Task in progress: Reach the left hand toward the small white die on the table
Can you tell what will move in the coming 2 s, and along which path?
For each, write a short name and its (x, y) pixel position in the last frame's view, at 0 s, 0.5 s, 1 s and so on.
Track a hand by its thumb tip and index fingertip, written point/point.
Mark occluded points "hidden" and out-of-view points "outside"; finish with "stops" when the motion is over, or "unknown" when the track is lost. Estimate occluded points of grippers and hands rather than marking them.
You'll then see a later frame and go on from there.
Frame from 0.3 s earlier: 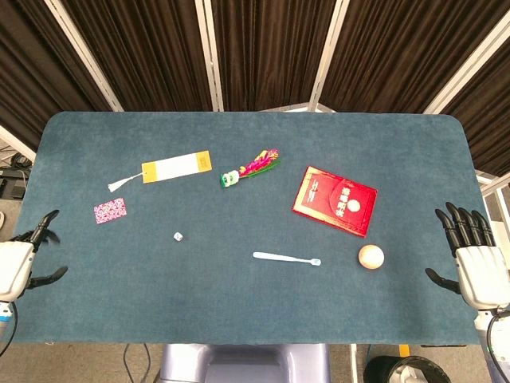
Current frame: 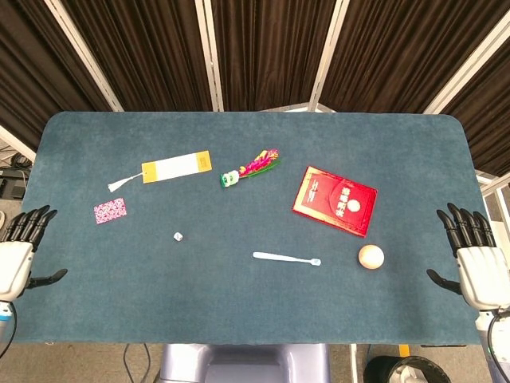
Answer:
left robot hand: (66, 271)/(56, 211) (121, 263)/(125, 222) (162, 260)/(176, 232) (164, 264)/(177, 236) (157, 274)/(170, 247)
right robot hand: (428, 271)/(438, 211) (432, 269)/(444, 209) (435, 267)/(448, 207) stops

